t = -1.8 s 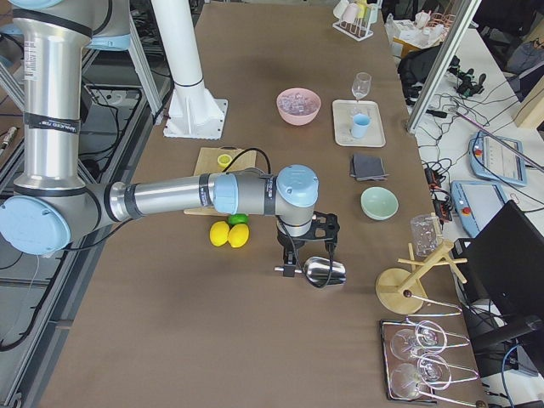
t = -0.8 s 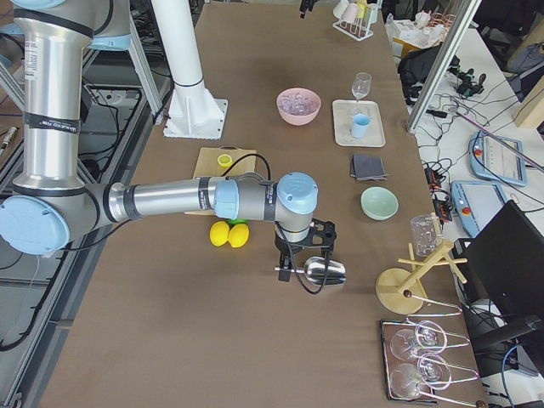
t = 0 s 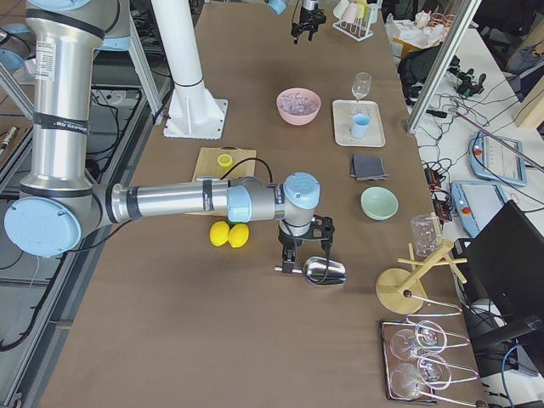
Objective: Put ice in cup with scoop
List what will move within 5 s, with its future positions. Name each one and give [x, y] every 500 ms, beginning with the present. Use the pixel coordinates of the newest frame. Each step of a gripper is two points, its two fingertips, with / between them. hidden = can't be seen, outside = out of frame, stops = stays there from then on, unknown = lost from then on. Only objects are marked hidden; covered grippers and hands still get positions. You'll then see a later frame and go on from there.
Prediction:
metal scoop: [320, 271] [320, 271] [320, 271] [320, 271] [320, 271] [320, 271] [320, 271] [320, 271] [322, 249] [324, 225] [326, 202]
left gripper: [286, 273]/[286, 256] [286, 277]/[286, 260] [285, 281]/[285, 264] [285, 281]/[285, 264] [285, 282]/[285, 265] [286, 282]/[286, 265] [286, 279]/[286, 267] [286, 276]/[286, 269] [288, 255]/[288, 250] [291, 235]/[290, 230] [294, 214]/[292, 209]
right gripper: [295, 43]/[309, 40] [291, 55]/[307, 54] [286, 68]/[305, 67] [282, 78]/[302, 78] [283, 84]/[302, 84] [284, 89]/[304, 89] [287, 90]/[306, 89] stops

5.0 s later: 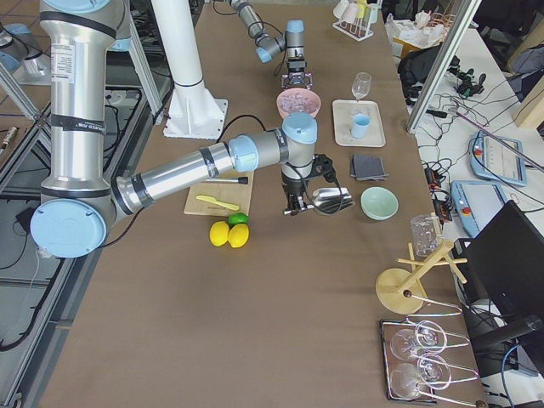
metal scoop: [326, 201] [333, 178] [337, 156] [328, 144] [319, 133] [306, 124] [301, 119] [298, 114] [296, 112] stops
left gripper: [294, 213]/[292, 209] [307, 192]/[305, 188] [318, 171]/[315, 169] [313, 157]/[309, 155] [307, 144]/[303, 143] [297, 135]/[293, 134] [293, 127]/[289, 126] [291, 120]/[287, 119] [290, 118]/[285, 117] [290, 115]/[285, 114] [292, 111]/[288, 111]

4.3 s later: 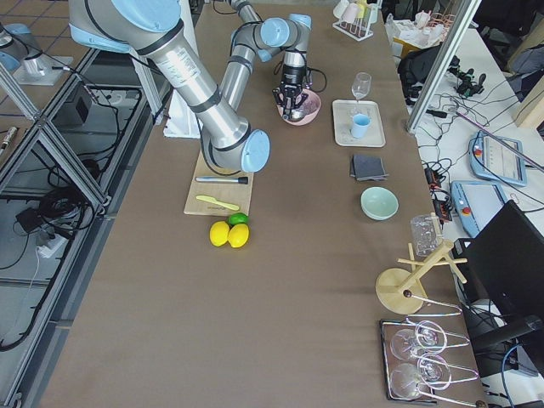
left gripper: [289, 116]/[285, 116] [291, 113]/[287, 112] [293, 109]/[289, 108] [295, 106]/[291, 105] [296, 105]/[292, 104] [297, 104]/[292, 103] [297, 106]/[292, 105] [297, 107]/[292, 107] [296, 111]/[292, 110] [295, 116]/[290, 115] [293, 121]/[289, 120]

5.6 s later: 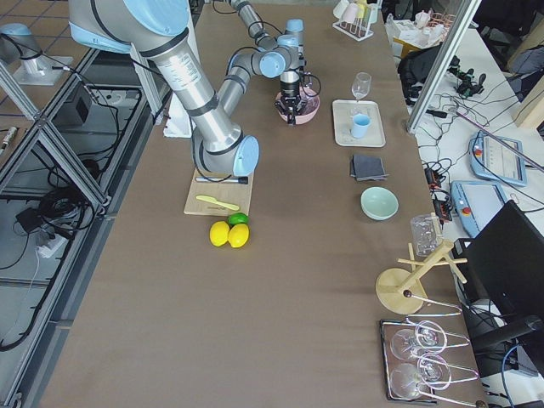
metal scoop: [297, 108] [297, 107] [298, 107] [302, 108] [306, 109] [327, 121] [345, 127] [353, 126] [355, 124] stops
left gripper: [293, 122]/[289, 122] [292, 122]/[288, 122] [293, 122]/[289, 121] [297, 121]/[293, 121] [301, 121]/[296, 120] [313, 134]/[309, 133] [328, 138]/[324, 136] [338, 135]/[334, 133] [341, 131]/[338, 129] [344, 127]/[340, 125] [347, 124]/[343, 122]
right gripper: [288, 94]/[307, 94] [288, 94]/[307, 94] [288, 94]/[307, 94] [288, 94]/[307, 94] [288, 94]/[307, 94] [289, 88]/[309, 88] [287, 77]/[307, 77] [288, 60]/[307, 60] [294, 43]/[314, 43] outside outside

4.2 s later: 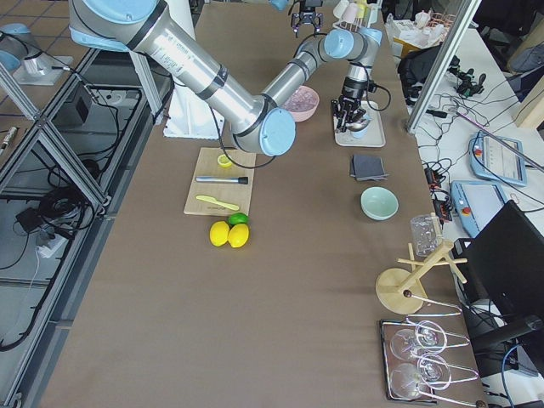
metal scoop: [355, 123] [356, 121] [356, 119] [356, 118] [355, 118] [353, 118] [350, 128] [346, 139] [337, 177] [325, 225] [316, 249]
left gripper: [343, 129]/[339, 127] [345, 126]/[341, 124] [348, 122]/[344, 121] [349, 120]/[345, 118] [348, 120]/[344, 118] [346, 120]/[342, 118] [338, 132]/[334, 130] [328, 145]/[325, 143] [309, 181]/[307, 177] [286, 224]/[286, 220] [276, 248]/[277, 243]

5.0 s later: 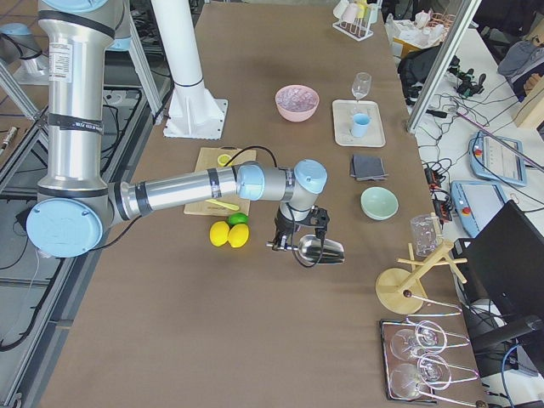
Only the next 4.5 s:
left gripper: [276, 248]/[277, 243] [279, 245]/[280, 240] [281, 241]/[282, 236] [283, 239]/[284, 234] [283, 241]/[284, 236] [282, 242]/[283, 237] [284, 243]/[285, 236] [288, 244]/[289, 232] [291, 257]/[292, 243] [294, 276]/[295, 259]

